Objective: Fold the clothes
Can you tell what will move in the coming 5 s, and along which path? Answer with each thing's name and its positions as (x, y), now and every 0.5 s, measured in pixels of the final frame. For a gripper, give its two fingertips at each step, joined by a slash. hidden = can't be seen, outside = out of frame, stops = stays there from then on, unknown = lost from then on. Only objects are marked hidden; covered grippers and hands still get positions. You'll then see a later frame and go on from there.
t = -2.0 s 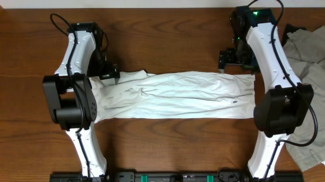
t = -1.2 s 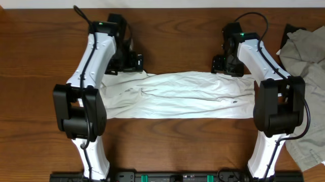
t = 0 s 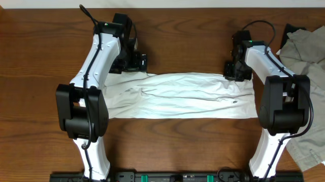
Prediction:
robot's left gripper: (122, 71)/(144, 71) (122, 71)/(144, 71) (122, 72)/(145, 72) (123, 71)/(145, 71) (122, 71)/(144, 71) (114, 72)/(136, 70) (113, 83)/(135, 82) (102, 82)/(124, 79) (109, 88)/(131, 85) (115, 94)/(125, 93) (118, 95)/(123, 95)
robot's right gripper: (231, 79)/(232, 80) (234, 85)/(234, 85) (237, 78)/(237, 78) (240, 83)/(242, 83) (240, 85)/(251, 86) (226, 74)/(237, 76) (194, 85)/(204, 85) (172, 104)/(182, 103) (171, 108)/(181, 108) stops

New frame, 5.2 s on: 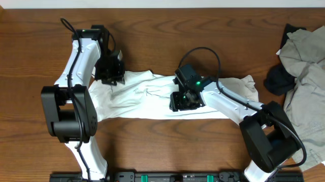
robot's left gripper: (117, 82)/(124, 82) (121, 90)/(123, 90) (123, 105)/(123, 105) (118, 87)/(120, 87) (135, 83)/(136, 83) (138, 81)/(139, 81) (140, 81)/(141, 81) (141, 81)/(142, 81) (140, 82)/(142, 81) (131, 88)/(132, 87) (129, 90)/(131, 90)
robot's right gripper: (170, 107)/(180, 106) (170, 107)/(181, 107) (170, 107)/(181, 107) (172, 104)/(179, 104) (165, 84)/(165, 84) (169, 71)/(169, 71) (184, 71)/(184, 71) (186, 80)/(186, 80) (192, 93)/(192, 93) (207, 92)/(207, 92) (207, 93)/(207, 93)

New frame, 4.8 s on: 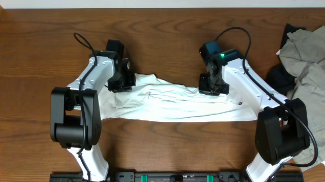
white shirt: (169, 100) (167, 100) (150, 97) (143, 98) (138, 98) stops
robot's left gripper: (129, 88)/(131, 88) (128, 90)/(129, 90) (96, 91)/(98, 90) (89, 93)/(91, 92) (83, 96)/(84, 94) (80, 95)/(84, 92) (76, 86)/(87, 77) (95, 87)/(115, 77) (85, 90)/(107, 81) stops
robot's right gripper: (208, 93)/(209, 93) (204, 98)/(205, 98) (208, 96)/(209, 96) (208, 94)/(211, 94) (228, 89)/(228, 89) (233, 75)/(234, 75) (183, 67)/(198, 68) (161, 78)/(180, 76) (184, 85)/(208, 85) (209, 91)/(232, 92) (214, 91)/(233, 95)

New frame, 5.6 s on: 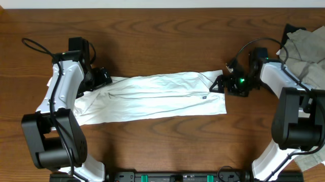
white shirt: (138, 98) (138, 98) (138, 98) (138, 98) (138, 98) (142, 98) (159, 99) (165, 100) (163, 100) (155, 100) (152, 100)
robot's right gripper: (210, 90)/(226, 93) (205, 91)/(219, 94) (208, 93)/(216, 96) (206, 88)/(215, 93) (210, 90)/(210, 90) (220, 93)/(220, 93) (245, 95)/(245, 95) (247, 94)/(247, 94) (229, 90)/(229, 90) (208, 94)/(208, 94) (201, 97)/(201, 97)

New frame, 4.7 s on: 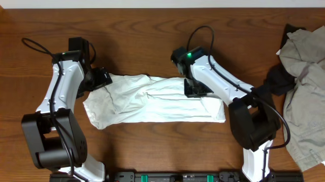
robot's right gripper: (203, 96)/(203, 96) (197, 94)/(197, 94) (188, 91)/(188, 91) (175, 91)/(192, 93) (186, 85)/(207, 86) (180, 105)/(197, 104) (163, 115)/(178, 112) (169, 96)/(184, 94) (181, 79)/(185, 79) (180, 88)/(183, 88) (169, 91)/(172, 91)

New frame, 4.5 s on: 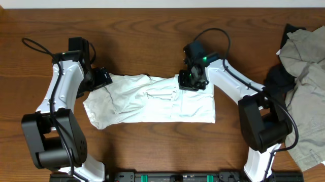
robot's left gripper: (85, 92)/(107, 83) (85, 92)/(107, 83) (85, 92)/(107, 83) (85, 92)/(107, 83) (85, 92)/(107, 83) (84, 92)/(106, 83) (81, 80)/(102, 69) (89, 80)/(106, 66) (63, 88)/(78, 74) (72, 104)/(89, 93) (77, 103)/(91, 92)
robot's right gripper: (180, 88)/(183, 88) (169, 91)/(172, 91) (171, 87)/(175, 88) (188, 81)/(195, 82) (188, 85)/(195, 87) (191, 65)/(215, 69) (209, 69)/(234, 77) (220, 67)/(245, 76) (243, 66)/(267, 79) (238, 67)/(262, 77) (238, 67)/(263, 76)

